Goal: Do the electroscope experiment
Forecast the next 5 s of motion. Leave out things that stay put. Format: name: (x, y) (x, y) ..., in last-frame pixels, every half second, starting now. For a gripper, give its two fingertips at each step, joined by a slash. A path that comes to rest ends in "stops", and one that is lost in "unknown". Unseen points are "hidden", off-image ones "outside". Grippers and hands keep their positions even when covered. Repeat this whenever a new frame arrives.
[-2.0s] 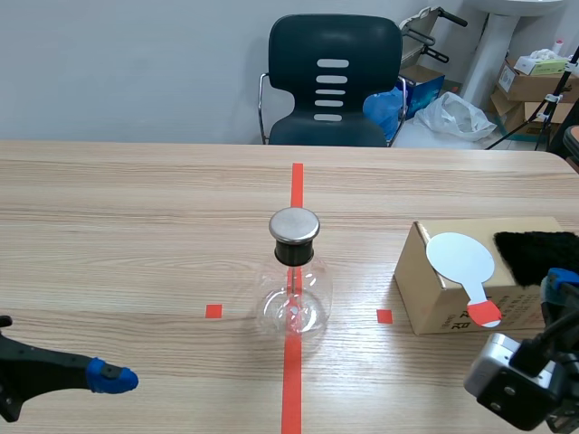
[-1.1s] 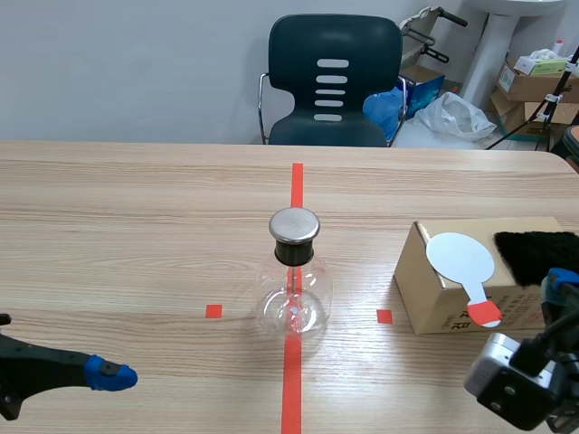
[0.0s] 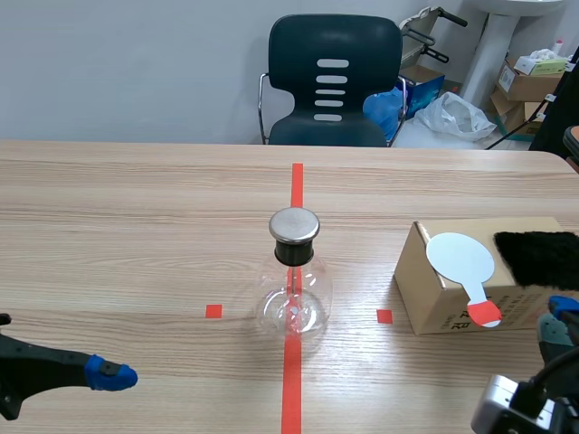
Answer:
robot's right gripper: (549, 313)/(558, 301) (495, 326)/(524, 281) (452, 335)/(487, 286) (456, 329)/(492, 279) (460, 323)/(492, 280) (471, 309)/(479, 297) (478, 301)/(479, 300) stops

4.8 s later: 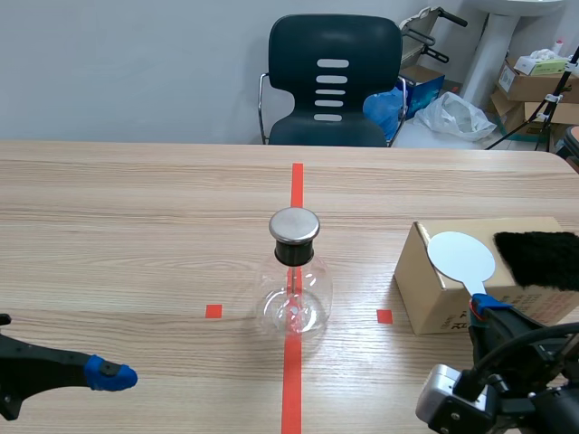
white plastic paddle with red tape: (465, 269) (465, 269) (465, 269) (465, 269) (457, 227) (437, 200) (400, 195) (388, 202) (386, 207) stops
robot's left gripper: (131, 383)/outside (131, 383)/outside (131, 383)/outside (130, 381)/outside (131, 386)/(131, 391) (206, 326)/(206, 326) (204, 296)/(204, 296) (228, 295)/(228, 295) (240, 298)/(240, 298) stops
robot's right gripper: (478, 301)/(478, 300) (478, 301)/(478, 300) (478, 301)/(478, 300) (478, 301)/(478, 300) (486, 238)/(487, 237) (434, 224)/(435, 222) (400, 222)/(400, 221) (387, 237)/(387, 236) stops

